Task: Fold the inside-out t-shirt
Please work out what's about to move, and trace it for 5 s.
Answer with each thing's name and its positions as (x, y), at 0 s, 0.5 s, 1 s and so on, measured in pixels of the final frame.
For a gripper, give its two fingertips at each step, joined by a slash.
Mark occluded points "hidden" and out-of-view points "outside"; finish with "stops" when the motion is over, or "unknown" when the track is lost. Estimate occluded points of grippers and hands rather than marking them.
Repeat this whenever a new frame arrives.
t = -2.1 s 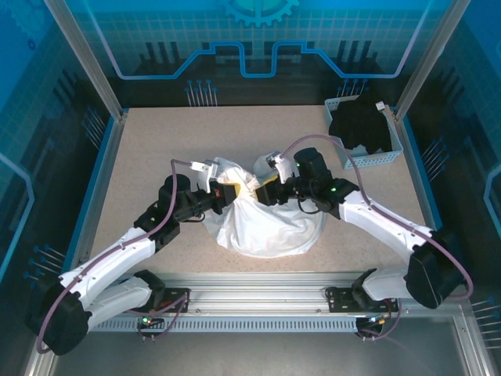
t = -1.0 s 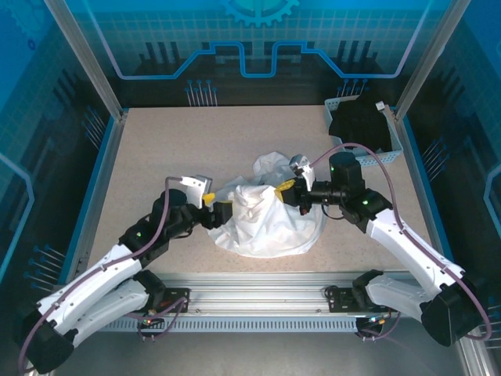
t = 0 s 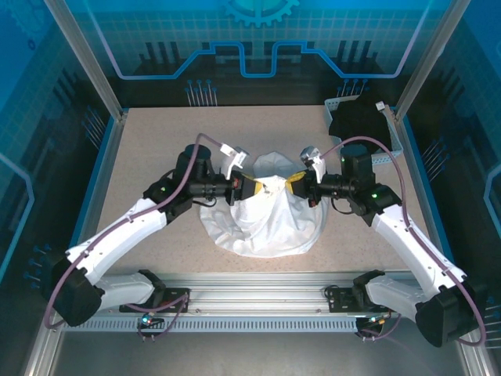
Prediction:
robot's left gripper: (261, 186)/(261, 186) (258, 184)/(258, 185) (257, 185)/(258, 185) (251, 183)/(251, 183) (230, 177)/(240, 178) (233, 185)/(241, 190) (243, 184)/(252, 190) (246, 186)/(247, 186) (242, 181)/(242, 181) (241, 164)/(241, 164) (242, 165)/(242, 165)
robot's right gripper: (287, 183)/(287, 182) (287, 186)/(294, 179) (265, 204)/(275, 188) (276, 183)/(276, 182) (259, 185)/(259, 185) (254, 180)/(255, 180) (255, 180)/(256, 180) (259, 180)/(260, 180) (265, 174)/(266, 174) (277, 177)/(283, 171) (252, 199)/(259, 187)

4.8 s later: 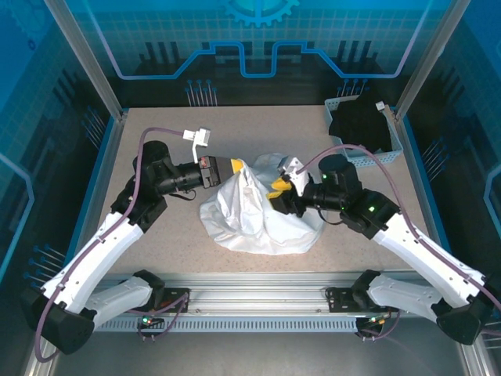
robot's left gripper: (242, 164)/(242, 164) (233, 163)/(233, 163) (221, 168)/(227, 168) (233, 183)/(240, 189) (248, 186)/(252, 190) (248, 175)/(249, 175) (248, 174)/(249, 174) (236, 169)/(241, 169) (230, 182)/(239, 185) (249, 193)/(256, 190) (252, 178)/(252, 178)
robot's right gripper: (268, 196)/(273, 186) (255, 191)/(256, 190) (253, 194)/(253, 194) (254, 192)/(254, 192) (254, 194)/(255, 194) (262, 182)/(271, 174) (243, 203)/(254, 188) (253, 196)/(254, 196) (260, 198)/(260, 198) (260, 204)/(260, 203) (265, 208)/(265, 207)

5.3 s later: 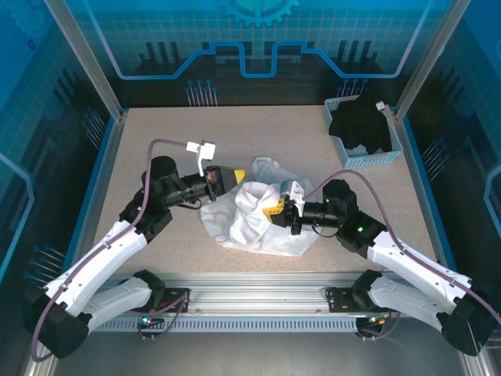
robot's left gripper: (244, 172)/(244, 172) (236, 179)/(240, 180) (244, 219)/(258, 222) (260, 228)/(260, 228) (241, 176)/(242, 176) (234, 234)/(245, 238) (220, 222)/(233, 221) (235, 222)/(249, 223) (246, 220)/(252, 221) (248, 194)/(248, 194) (246, 209)/(254, 211)
robot's right gripper: (264, 211)/(265, 208) (266, 211)/(266, 210) (277, 208)/(286, 203) (275, 220)/(275, 220) (269, 185)/(269, 184) (260, 210)/(266, 203) (248, 207)/(258, 201) (257, 201)/(258, 201) (262, 199)/(262, 199) (274, 197)/(274, 197) (270, 199)/(270, 199)

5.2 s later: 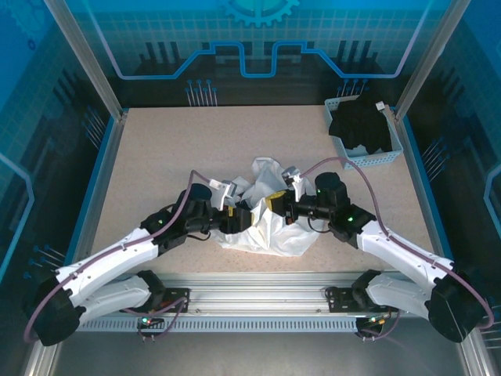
robot's left gripper: (241, 213)/(254, 217) (242, 215)/(250, 217) (247, 215)/(249, 216) (244, 209)/(244, 209) (245, 213)/(245, 213) (243, 210)/(243, 210) (230, 211)/(233, 212) (229, 219)/(234, 220) (230, 223)/(231, 223) (238, 223)/(238, 223) (245, 230)/(248, 232)
robot's right gripper: (267, 200)/(267, 200) (267, 198)/(268, 198) (277, 196)/(277, 196) (282, 202)/(282, 202) (275, 214)/(281, 205) (271, 204)/(271, 203) (256, 196)/(256, 196) (257, 189)/(258, 189) (269, 185)/(269, 184) (280, 179)/(280, 178) (280, 183)/(280, 183)

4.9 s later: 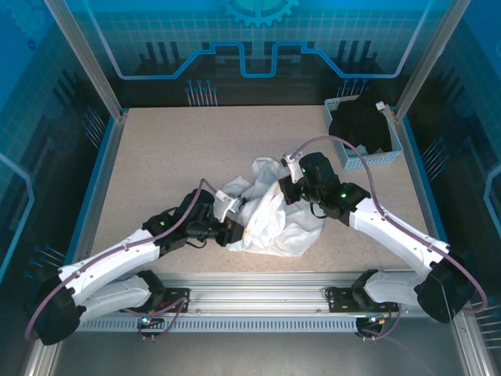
robot's left gripper: (244, 230)/(246, 231) (248, 230)/(254, 235) (261, 236)/(271, 242) (267, 233)/(269, 234) (254, 226)/(254, 227) (262, 240)/(262, 240) (279, 253)/(279, 253) (284, 252)/(284, 252) (244, 211)/(244, 211) (201, 192)/(201, 192) (189, 186)/(189, 186)
robot's right gripper: (282, 181)/(282, 180) (278, 184)/(278, 184) (278, 183)/(278, 183) (280, 181)/(281, 181) (290, 164)/(291, 164) (285, 174)/(285, 174) (306, 194)/(306, 194) (309, 196)/(309, 196) (278, 179)/(287, 176) (288, 186)/(305, 183) (292, 202)/(294, 201)

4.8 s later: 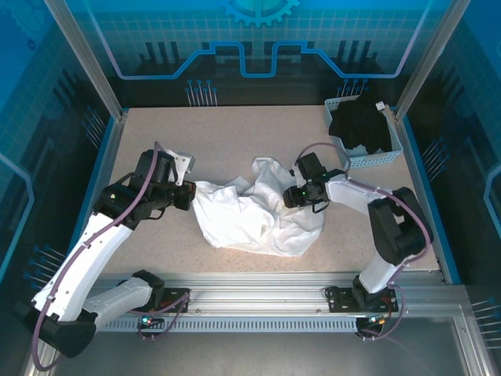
white t-shirt: (261, 212) (247, 199) (244, 170) (225, 194) (228, 199) (229, 199) stops
robot's left gripper: (192, 189)/(193, 189) (169, 167)/(169, 167) (130, 128)/(130, 128) (142, 142)/(142, 142) (154, 159)/(154, 159) (156, 159)/(157, 158) stops
robot's right gripper: (288, 201)/(301, 199) (316, 163)/(317, 163) (340, 139)/(340, 139) (301, 207)/(303, 207) (294, 200)/(308, 198) (296, 203)/(309, 200) (306, 226)/(318, 224) (311, 224)/(324, 227) (308, 226)/(319, 230) (307, 226)/(317, 231) (311, 224)/(313, 224)

